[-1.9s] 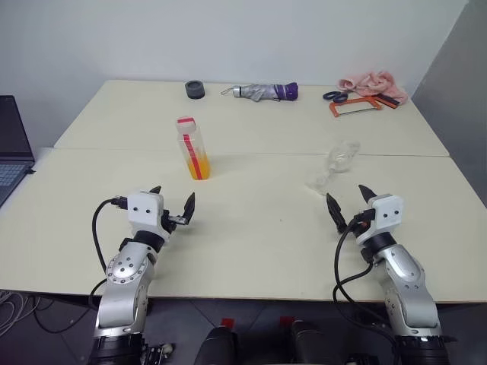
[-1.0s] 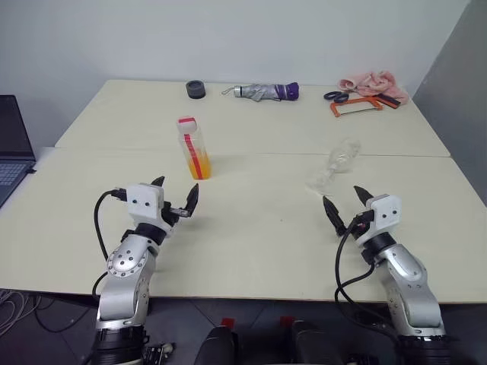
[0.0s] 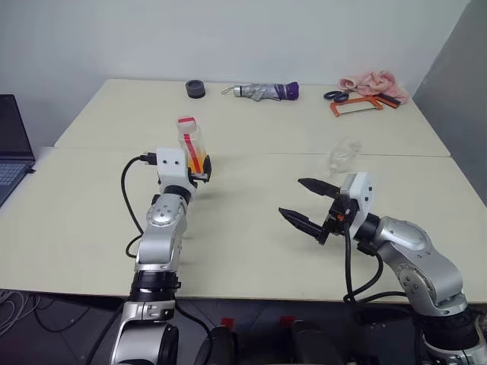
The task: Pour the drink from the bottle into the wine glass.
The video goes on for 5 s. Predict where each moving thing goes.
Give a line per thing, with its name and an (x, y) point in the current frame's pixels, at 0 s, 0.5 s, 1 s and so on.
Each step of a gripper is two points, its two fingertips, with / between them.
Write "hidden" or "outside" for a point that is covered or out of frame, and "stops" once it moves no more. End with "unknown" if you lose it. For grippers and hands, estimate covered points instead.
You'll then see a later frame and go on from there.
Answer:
clear bottle with orange drink: (195, 151) (195, 151) (195, 151) (201, 152) (208, 152) (263, 183) (281, 193) (277, 193) (274, 195) (271, 198) (274, 195)
white bottle cap with red stripe: (186, 124) (186, 124) (186, 124) (193, 124) (202, 124) (266, 157) (286, 169) (279, 167) (277, 169) (274, 171) (276, 166)
left gripper: (174, 151)/(208, 155) (174, 143)/(209, 146) (174, 135)/(210, 138) (182, 134)/(212, 136) (193, 132)/(216, 135) (263, 160)/(274, 180) (285, 170)/(293, 195) (281, 170)/(288, 194) (280, 172)/(287, 194) (279, 175)/(287, 198) (282, 172)/(289, 194)
right gripper: (279, 208)/(298, 180) (273, 207)/(291, 177) (268, 205)/(285, 173) (269, 205)/(285, 174) (269, 205)/(285, 174) (266, 187)/(289, 157) (261, 176)/(287, 150) (265, 177)/(291, 153) (264, 173)/(281, 155) (266, 179)/(272, 158) (272, 180)/(291, 151)

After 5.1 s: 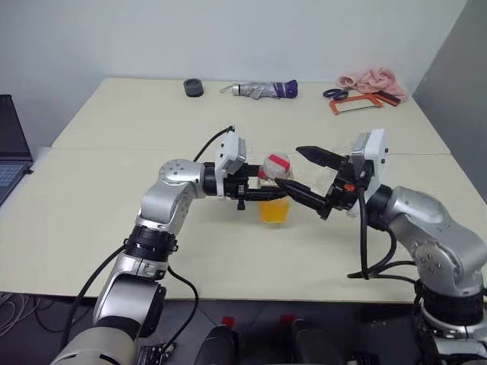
right gripper: (274, 179)/(296, 149) (260, 171)/(290, 145) (259, 164)/(279, 149) (261, 173)/(266, 152) (255, 168)/(281, 144) (254, 161)/(287, 140) (256, 160)/(276, 145) (259, 172)/(267, 149) (266, 172)/(285, 137) (260, 167)/(285, 134) (275, 170)/(301, 138)

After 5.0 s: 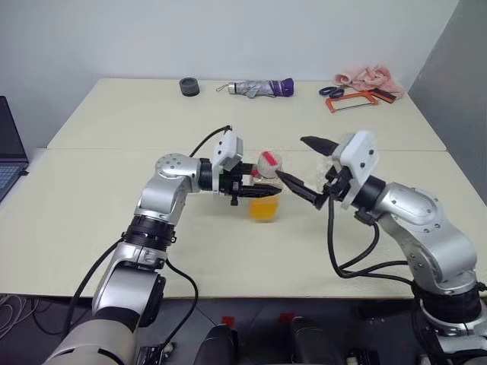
right gripper: (275, 170)/(301, 138) (264, 177)/(287, 143) (257, 170)/(281, 139) (258, 167)/(282, 138) (260, 171)/(283, 142) (261, 173)/(284, 144) (266, 172)/(290, 144) (264, 181)/(286, 151) (262, 171)/(285, 143) (260, 166)/(284, 139) (255, 171)/(278, 144)

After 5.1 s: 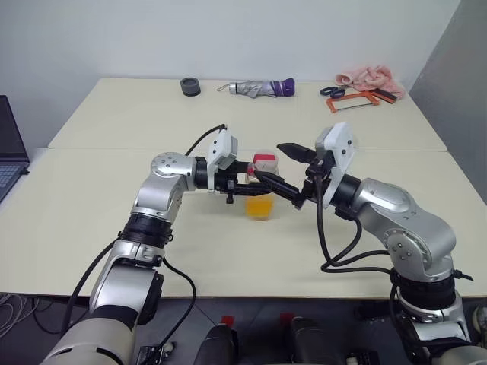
clear bottle with orange drink: (261, 189) (261, 189) (261, 189) (261, 189) (261, 188) (258, 187) (246, 183) (195, 160) (169, 150) stops
white bottle cap with red stripe: (265, 161) (265, 161) (265, 161) (265, 160) (272, 146) (316, 194) (352, 232) hidden hidden hidden hidden
left gripper: (270, 167)/(277, 188) (270, 167)/(277, 188) (270, 167)/(277, 188) (270, 167)/(277, 188) (270, 167)/(277, 187) (267, 167)/(274, 187) (252, 162)/(262, 181) (188, 141)/(207, 150) (156, 131)/(184, 136) (150, 141)/(185, 147) (159, 169)/(189, 178)
right gripper: (253, 172)/(276, 145) (251, 166)/(273, 143) (248, 166)/(269, 145) (248, 169)/(267, 146) (259, 151)/(272, 132) (301, 198)/(321, 182) (323, 231)/(347, 216) (260, 208)/(280, 182) (225, 199)/(243, 168) (228, 206)/(245, 176) (262, 199)/(282, 178)

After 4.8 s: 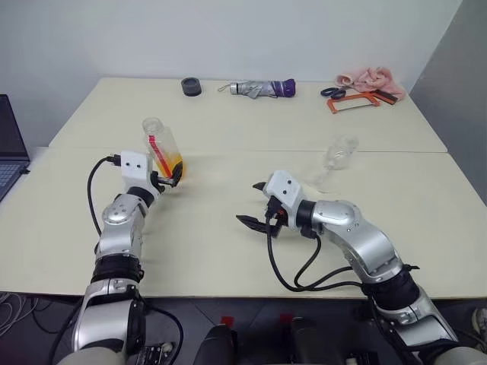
clear wine glass: (333, 163) (333, 163) (332, 162) (330, 162) (324, 152) (317, 142) (321, 156) (313, 169) (265, 159) (259, 160) (263, 158)
left gripper: (148, 155)/(182, 161) (174, 189)/(199, 204) (203, 189)/(221, 211) (232, 189)/(243, 219) (232, 190)/(243, 220) (231, 191)/(242, 221) (229, 194)/(240, 224) (219, 184)/(234, 210) (206, 179)/(228, 202) (202, 173)/(224, 195) (202, 168)/(225, 192)
right gripper: (236, 216)/(253, 186) (301, 173)/(326, 166) (310, 166)/(329, 168) (319, 159)/(333, 170) (313, 160)/(321, 165) (309, 159)/(314, 160) (309, 174)/(314, 173) (299, 185)/(304, 183) (258, 175)/(263, 174) (253, 176)/(259, 175) (246, 189)/(267, 172)

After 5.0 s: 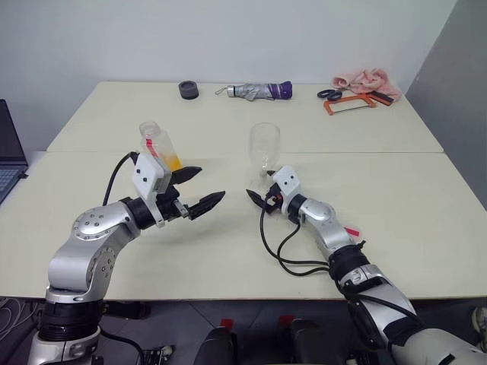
clear bottle with orange drink: (162, 153) (162, 153) (162, 153) (167, 152) (168, 151) (168, 151) (181, 143) (193, 135) (221, 109) (229, 109) (237, 106)
left gripper: (202, 168)/(225, 192) (204, 163)/(228, 187) (197, 169)/(222, 190) (160, 189)/(193, 196) (148, 175)/(181, 180) (145, 154)/(179, 160) (164, 143)/(191, 149) (182, 131)/(202, 138) (216, 98)/(230, 118) (232, 95)/(233, 120) (240, 93)/(237, 116)
right gripper: (246, 189)/(267, 172) (260, 197)/(280, 178) (268, 212)/(287, 188) (263, 224)/(279, 193) (257, 225)/(272, 192) (252, 225)/(266, 190) (258, 211)/(276, 177) (264, 196)/(286, 163) (273, 177)/(300, 150) (280, 177)/(307, 151) (278, 180)/(305, 156)

